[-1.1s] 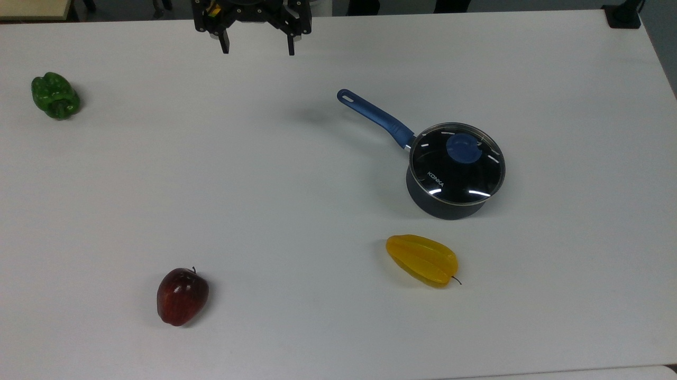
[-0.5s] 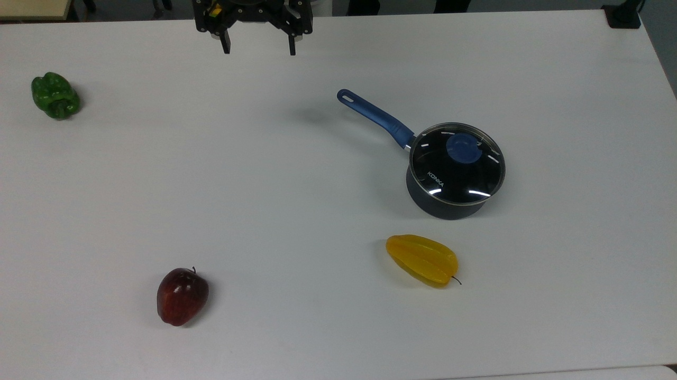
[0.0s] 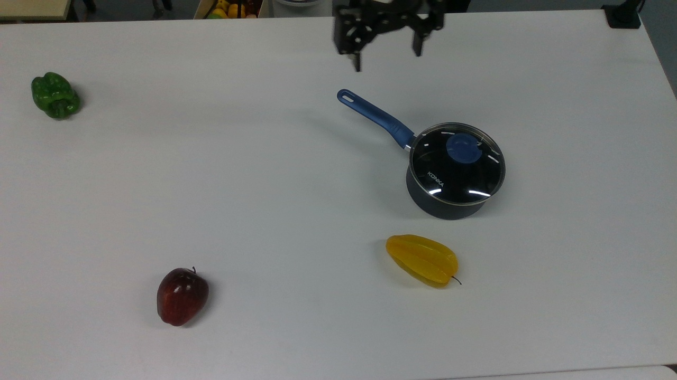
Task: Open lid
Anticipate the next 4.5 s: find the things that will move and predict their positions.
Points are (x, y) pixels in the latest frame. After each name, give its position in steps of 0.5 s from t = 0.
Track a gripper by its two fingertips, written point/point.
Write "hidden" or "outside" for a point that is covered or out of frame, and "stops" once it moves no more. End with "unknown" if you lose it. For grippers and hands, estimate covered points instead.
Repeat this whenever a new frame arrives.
glass lid with blue knob: (457, 164) (457, 164) (457, 164) (457, 164) (457, 165) (456, 158) (416, 150) (295, 163) (254, 177) (250, 187)
gripper: (361, 65)/(416, 53) (448, 126)/(491, 107) (446, 156)/(487, 138) (446, 158)/(481, 145) (446, 157)/(479, 147) (449, 151)/(479, 143) (420, 126)/(454, 123) (281, 147)/(314, 150) (240, 165)/(270, 168) (234, 176)/(266, 180)

